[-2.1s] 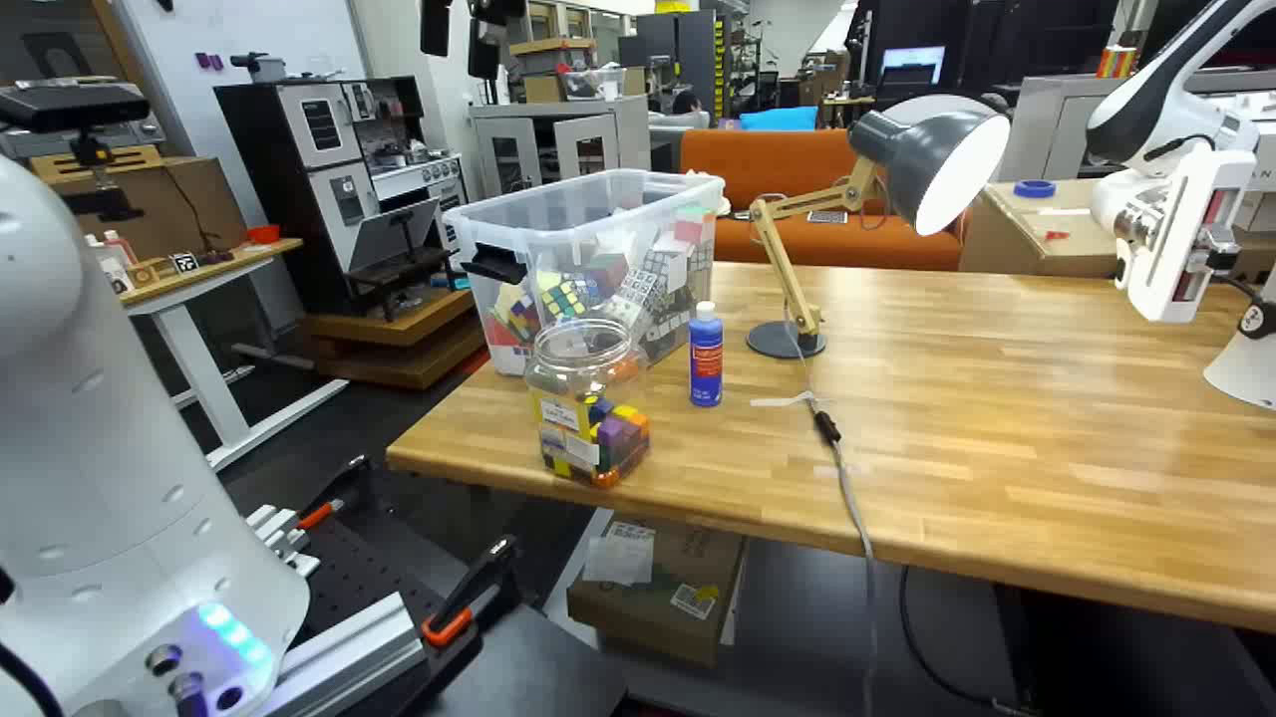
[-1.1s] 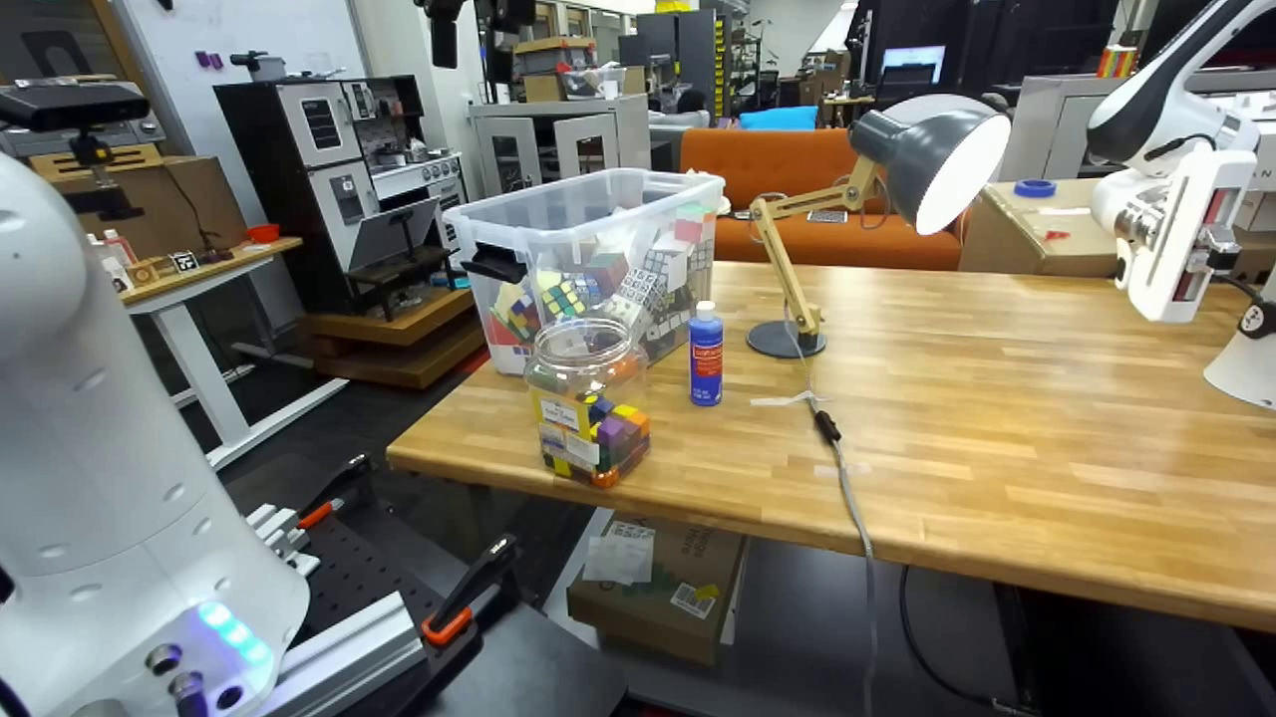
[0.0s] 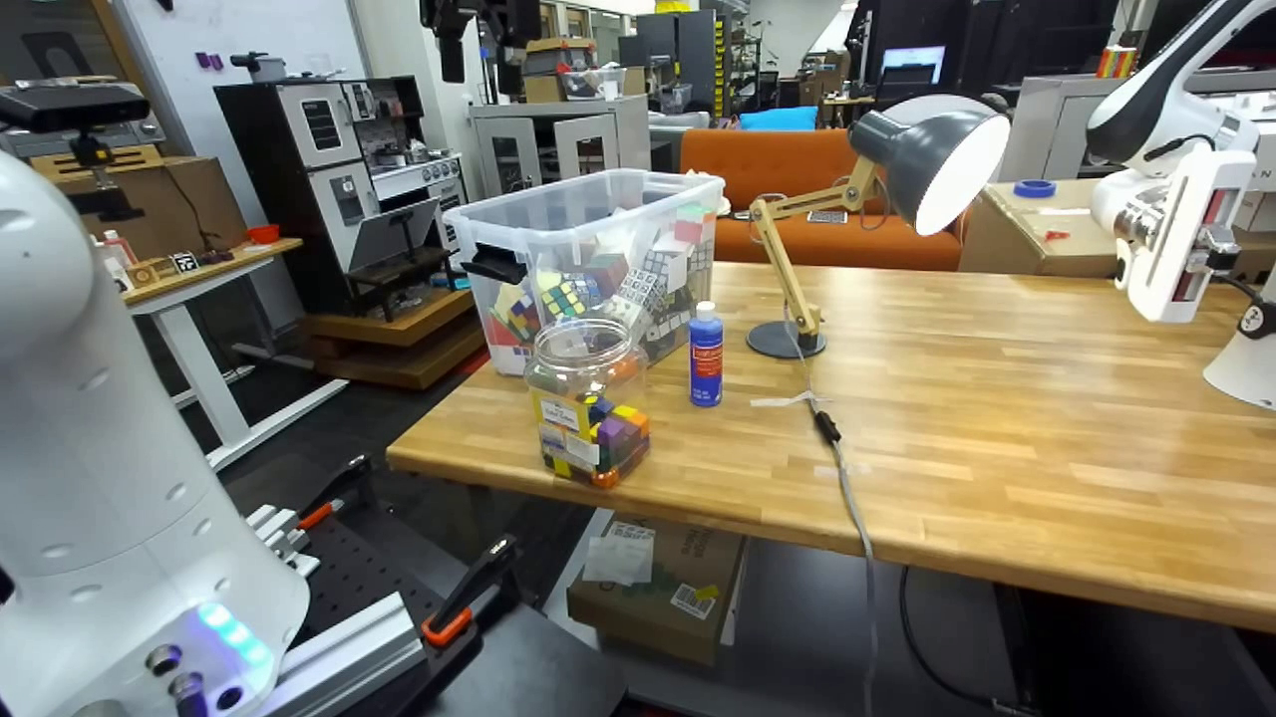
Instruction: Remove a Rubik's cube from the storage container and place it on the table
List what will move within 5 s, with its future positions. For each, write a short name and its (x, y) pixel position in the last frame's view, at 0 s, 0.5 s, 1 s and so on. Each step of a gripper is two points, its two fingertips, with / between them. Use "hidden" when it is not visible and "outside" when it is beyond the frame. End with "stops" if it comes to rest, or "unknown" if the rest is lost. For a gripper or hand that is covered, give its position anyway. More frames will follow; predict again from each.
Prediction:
gripper: (512, 92)/(459, 82) (526, 88)/(474, 85) (530, 100)/(479, 96) (541, 94)/(490, 95) (557, 101)/(508, 107) (592, 136)/(548, 143) (592, 142)/(548, 148) (594, 144)/(549, 151) (596, 200)/(553, 205) (612, 240)/(570, 243) (617, 256)/(577, 258)

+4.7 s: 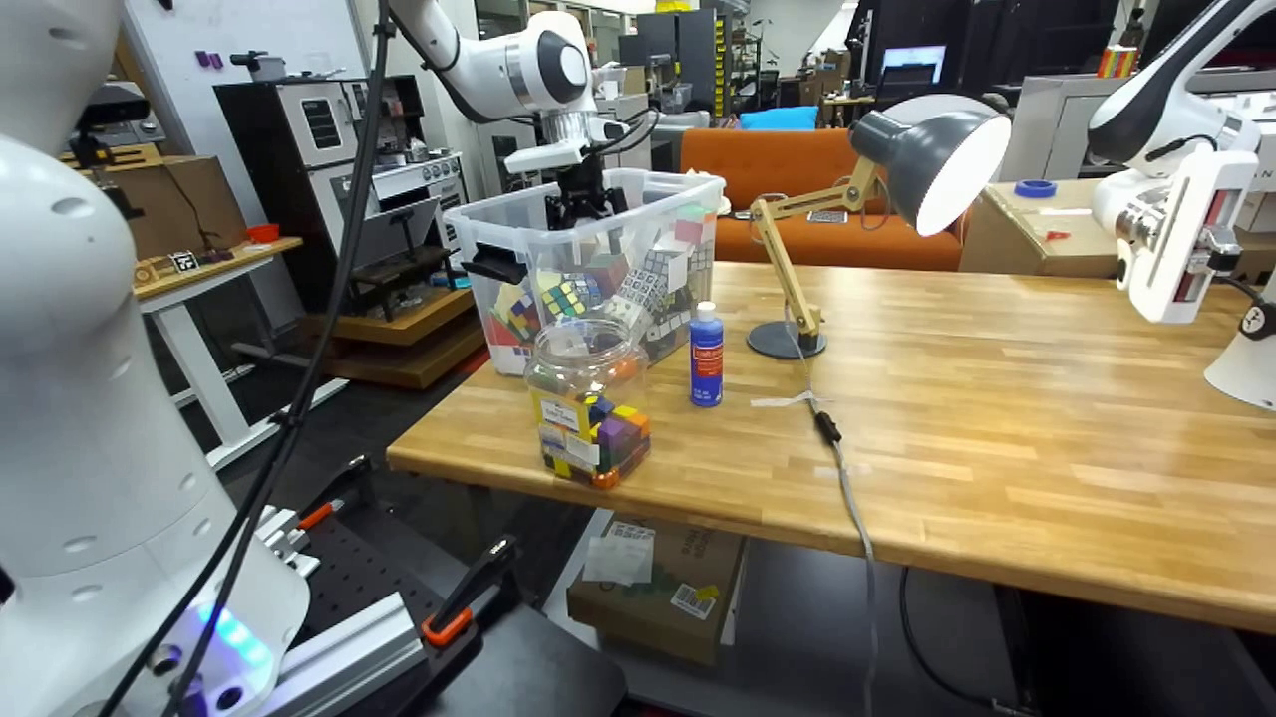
Rubik's cube with orange face: (606, 271) (606, 271) (606, 271) (606, 271) (606, 272) (606, 276) (606, 274) (609, 265) (622, 197) (653, 125) (675, 151)
gripper: (615, 253)/(574, 255) (620, 257)/(579, 259) (618, 264)/(578, 264) (628, 261)/(587, 261) (626, 264)/(585, 263) (630, 268)/(591, 265) (619, 268)/(596, 265) (622, 255)/(605, 253) (628, 176)/(611, 175) (665, 102)/(647, 104) (724, 101)/(709, 103)

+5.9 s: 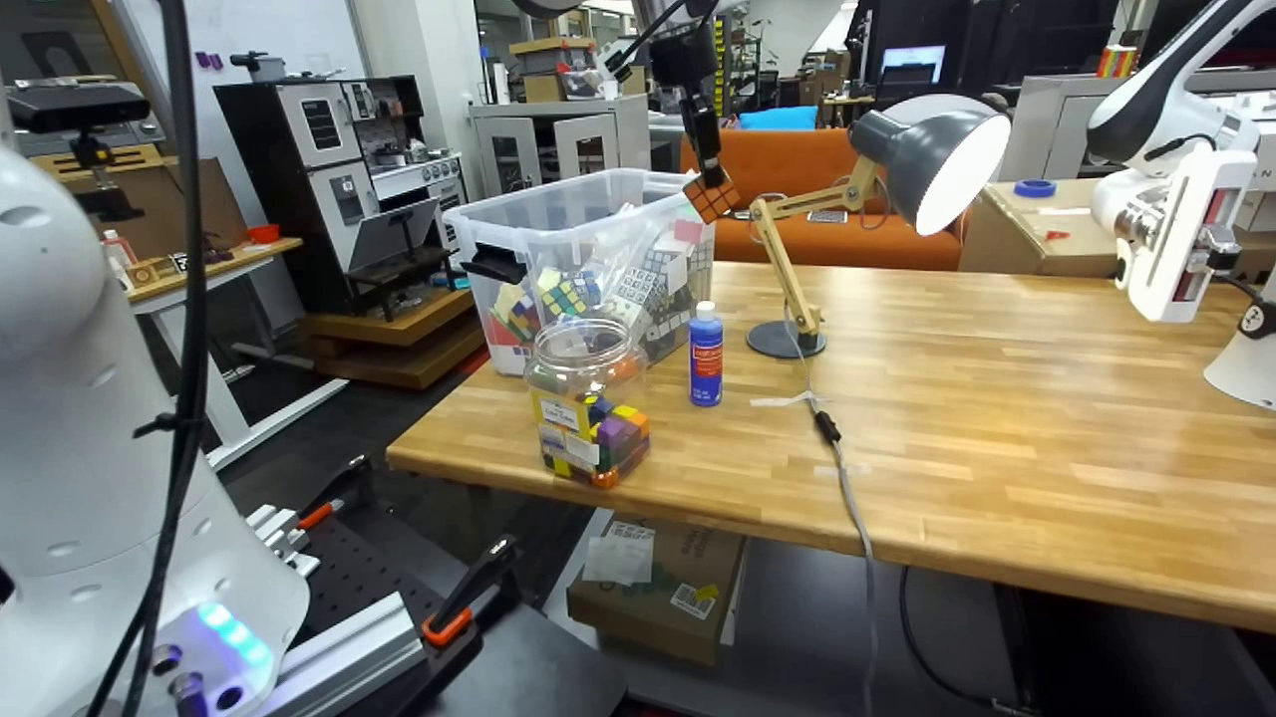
Rubik's cube with orange face: (712, 195) (732, 230) (753, 265) (768, 302) (760, 349) (753, 391) (753, 405) (760, 406) (771, 405) (781, 408) (791, 410)
gripper: (716, 183)/(711, 177) (716, 182)/(710, 176) (750, 221)/(750, 211) (772, 304)/(781, 291) (759, 359)/(773, 346) (756, 389)/(771, 377) (755, 404)/(769, 393) (758, 407)/(772, 396) (766, 372)/(794, 346) (761, 320)/(787, 293) (682, 201)/(711, 173)

